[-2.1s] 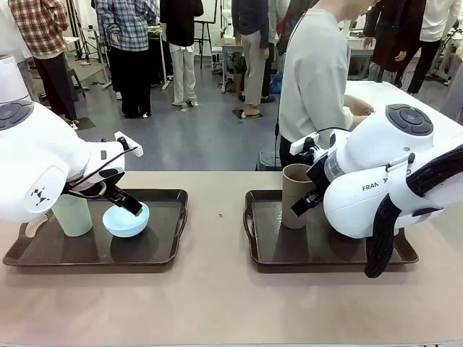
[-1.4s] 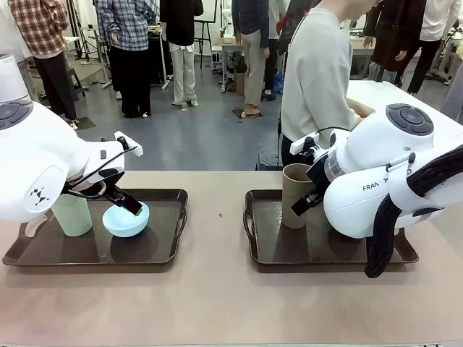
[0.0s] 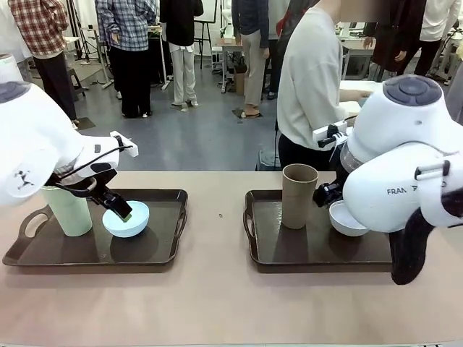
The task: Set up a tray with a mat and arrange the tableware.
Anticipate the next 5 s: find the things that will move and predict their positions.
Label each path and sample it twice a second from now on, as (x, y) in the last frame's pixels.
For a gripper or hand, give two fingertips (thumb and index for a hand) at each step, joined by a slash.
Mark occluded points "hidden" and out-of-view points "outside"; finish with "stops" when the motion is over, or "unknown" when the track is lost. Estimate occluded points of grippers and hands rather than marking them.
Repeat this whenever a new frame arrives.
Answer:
light blue cloth mat: hidden hidden hidden hidden (241, 119) (192, 117) (161, 128) (138, 137) (116, 144) (107, 147) (107, 147)
hand on the left: outside (363, 111)/(369, 117) (330, 109)/(335, 116) (275, 107)/(277, 114) (221, 106)/(220, 112) (183, 103)/(182, 108) (152, 113)/(155, 116) (125, 121)/(128, 124) (96, 129)/(96, 132) (82, 134)/(80, 137) (81, 134)/(79, 137)
hand on the right: (368, 93)/(374, 96) (368, 97)/(374, 101) (342, 102)/(348, 106) (300, 106)/(305, 111) (258, 110)/(262, 116) (215, 114)/(212, 120) (181, 127)/(179, 134) (159, 134)/(161, 143) (141, 137)/(146, 146) (135, 138)/(141, 146) (137, 137)/(142, 145)
robot's left gripper: (125, 218)/(101, 202) (110, 223)/(83, 204) (75, 187)/(43, 175) outside outside outside stops
robot's right gripper: (355, 192)/(324, 206) (359, 229)/(316, 242) (410, 198)/(365, 199) outside outside outside outside outside outside stops

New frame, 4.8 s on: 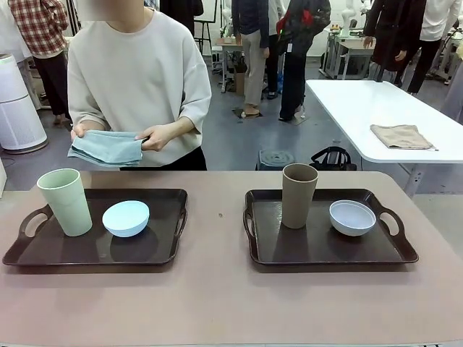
light blue cloth mat: (106, 148) (109, 145) (113, 142) (127, 136) (136, 142) (135, 142) (147, 145) (141, 147) (142, 149) (139, 150) (136, 150)
hand on the left: (80, 136)/(77, 139) (84, 131)/(81, 135) (89, 127)/(84, 132) (103, 108)/(106, 114) (133, 119)/(140, 116) (119, 119)/(120, 129) (135, 117)/(130, 122) (130, 114)/(128, 129) (128, 117)/(130, 131) (111, 119)/(112, 131) (93, 121)/(94, 132)
hand on the right: (135, 138)/(141, 146) (139, 135)/(143, 144) (143, 133)/(145, 141) (143, 140)/(150, 150) (150, 124)/(140, 132) (144, 119)/(136, 124) (150, 116)/(143, 125) (140, 116)/(135, 125) (140, 119)/(136, 126) (156, 120)/(150, 127) (172, 120)/(165, 129)
robot's left gripper: outside outside outside outside outside outside outside outside outside outside outside/(12, 162)
robot's right gripper: outside outside outside outside outside outside (375, 148)/(336, 145) (288, 158)/(246, 157) (273, 163)/(231, 160) (274, 162)/(232, 160) (229, 170)/(192, 171)

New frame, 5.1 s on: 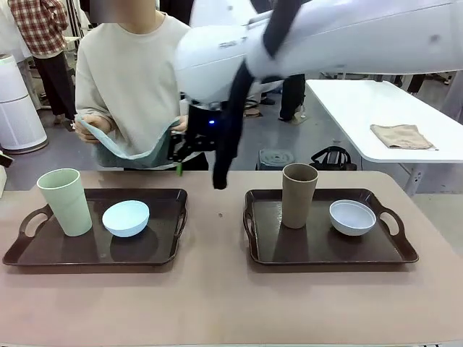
light green cup: (67, 202) (67, 202) (67, 202) (67, 202) (67, 202) (67, 202) (67, 202) (67, 202) (68, 202) (75, 202) (77, 202)
light blue cloth mat: (134, 150) (128, 141) (125, 135) (128, 136) hidden (137, 130) (123, 130) (129, 132) (132, 133) (135, 134) (134, 138)
hand on the left: (86, 119)/(88, 130) (77, 107)/(82, 118) (98, 98)/(102, 107) (104, 108)/(108, 116) (112, 110)/(115, 118) (113, 104)/(114, 112) (109, 100)/(102, 107) (109, 100)/(111, 107) (112, 105)/(111, 111) (119, 108)/(113, 115) (100, 116)/(93, 120)
hand on the right: (176, 120)/(170, 129) (190, 121)/(185, 130) (173, 116)/(166, 124) outside outside outside outside (166, 111)/(161, 120) (166, 111)/(162, 120) (170, 112)/(166, 121) (178, 114)/(174, 123)
robot's left gripper: outside/(11, 165) outside/(4, 169) (3, 201)/(19, 180) (4, 202)/(20, 181) (9, 200)/(23, 179) (22, 200)/(31, 180) (30, 202)/(39, 183) (40, 201)/(50, 181) (47, 202)/(57, 183) (55, 206)/(66, 187) (58, 213)/(71, 194)
robot's right gripper: (217, 172)/(180, 174) (186, 183)/(149, 185) (167, 195)/(130, 199) (167, 195)/(130, 199) (165, 196)/(131, 194) (166, 210)/(132, 209) (164, 217)/(130, 216) stops

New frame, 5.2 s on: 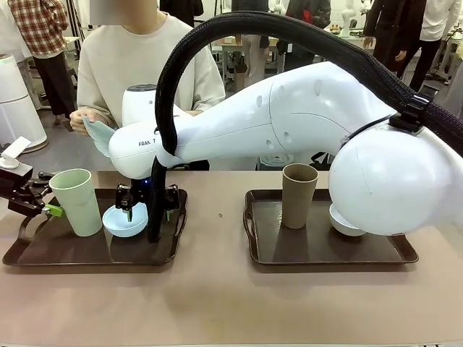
light green cup: (77, 202) (78, 204) (78, 205) (79, 205) (79, 205) (63, 190) (42, 171) (15, 133) (5, 118) stops
light blue bowl: (126, 218) (126, 218) (126, 218) (126, 218) (126, 218) (123, 204) (120, 186) (109, 153) (104, 142) stops
light blue cloth mat: (134, 140) (130, 141) (129, 143) (140, 147) (152, 152) (144, 144) (132, 134) (119, 144) (101, 184) (95, 217) (93, 232)
hand on the left: (92, 119)/(85, 122) (82, 113)/(79, 121) (75, 111)/(75, 122) (80, 122)/(82, 131) (86, 133)/(88, 140) (75, 117)/(79, 123) (61, 93)/(65, 100) (42, 117)/(46, 125) (12, 170)/(12, 181) outside outside
hand on the right: (181, 114)/(177, 124) (184, 115)/(180, 124) (186, 115)/(183, 124) outside outside outside (202, 109)/(197, 106) (187, 125)/(184, 130) (177, 174)/(173, 184) (169, 220)/(165, 229) (177, 209)/(182, 220)
robot's left gripper: (60, 214)/(75, 194) (67, 218)/(84, 199) (72, 225)/(90, 205) (81, 228)/(93, 213) (79, 228)/(93, 211) (85, 221)/(88, 218) (57, 211)/(70, 193) (14, 158)/(28, 137) (3, 144)/(18, 122) stops
robot's right gripper: (166, 219)/(133, 218) (166, 219)/(133, 219) (165, 221)/(132, 220) (155, 224)/(140, 224) (147, 224)/(144, 224) (146, 223)/(144, 222) (148, 207)/(146, 206) (140, 153)/(138, 153) (137, 146)/(135, 145) stops

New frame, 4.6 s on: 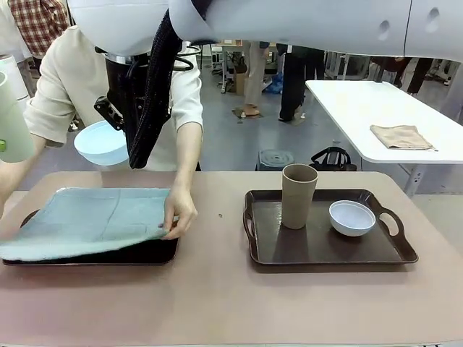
light green cup: (4, 118) (5, 118) (5, 118) (5, 118) (6, 120) (18, 139) (37, 167) (43, 170) (52, 178) (66, 190) (75, 199)
light blue bowl: (105, 142) (105, 142) (105, 142) (105, 142) (105, 144) (113, 162) (122, 188) (121, 189) (128, 200) (135, 213) (137, 217)
light blue cloth mat: (94, 223) (93, 234) (93, 238) stops
hand on the left: outside (39, 194)/(27, 200) (55, 181)/(42, 185) (96, 170)/(86, 175) (131, 174)/(127, 180) (128, 173)/(124, 180) outside outside outside outside outside
hand on the right: (167, 228)/(163, 238) (179, 204)/(187, 216) (191, 182)/(197, 192) (211, 172)/(213, 178) (227, 173)/(231, 181) (224, 173)/(228, 180) (223, 172)/(228, 180) (227, 170)/(232, 177) (244, 165)/(246, 171) outside outside
robot's left gripper: (5, 146)/(20, 125) (5, 146)/(20, 125) (5, 146)/(20, 125) (5, 146)/(20, 125) (5, 146)/(20, 125) (21, 173)/(36, 154) (46, 195)/(59, 176) (48, 195)/(60, 177) (60, 204)/(71, 184) (72, 218)/(83, 199) (79, 223)/(89, 205)
robot's right gripper: (138, 147)/(136, 147) (138, 147)/(136, 147) (138, 147)/(136, 147) (138, 147)/(136, 147) (138, 147)/(136, 147) (144, 170)/(142, 169) (149, 195)/(147, 195) (148, 194)/(146, 194) (153, 205)/(151, 204) (159, 218)/(157, 218) (160, 222)/(158, 222)

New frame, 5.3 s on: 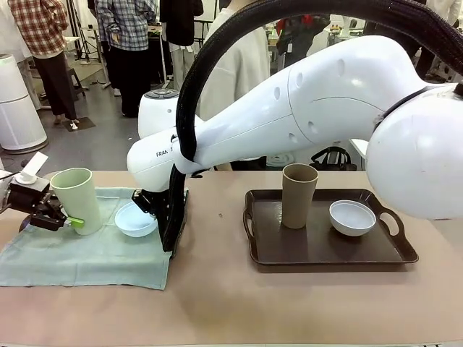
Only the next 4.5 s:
beige cloth mat: hidden (402, 137) (402, 137) (402, 137) (402, 137) (402, 136) (403, 136) (392, 135) (376, 133) (360, 130)
hand on the left: (231, 176)/(226, 181) (262, 176)/(258, 183) (276, 174)/(275, 181) (308, 171)/(307, 179) (362, 150)/(365, 155) (390, 140)/(394, 147) (412, 132)/(415, 144) (399, 130)/(403, 141) (379, 130)/(382, 139) (374, 117)/(377, 124)
hand on the right: outside outside outside (338, 129)/(339, 134) (361, 115)/(368, 115) (376, 116)/(383, 116) (389, 121)/(395, 121) (384, 121)/(391, 123) (374, 120)/(382, 124) (370, 113)/(379, 114)
robot's left gripper: (80, 226)/(91, 206) (71, 220)/(81, 198) (37, 220)/(46, 197) (7, 203)/(13, 175) (14, 181)/(11, 155) (41, 155)/(27, 135) (33, 161)/(21, 140) (34, 161)/(21, 141) (47, 172)/(19, 163) (71, 172)/(36, 169)
robot's right gripper: (167, 223)/(152, 220) (167, 211)/(149, 208) (179, 189)/(144, 184) (197, 169)/(158, 165) (215, 158)/(174, 157) (216, 155)/(174, 155) (215, 152)/(173, 150) (215, 152)/(173, 150) (254, 144)/(213, 144) (319, 181)/(274, 180)

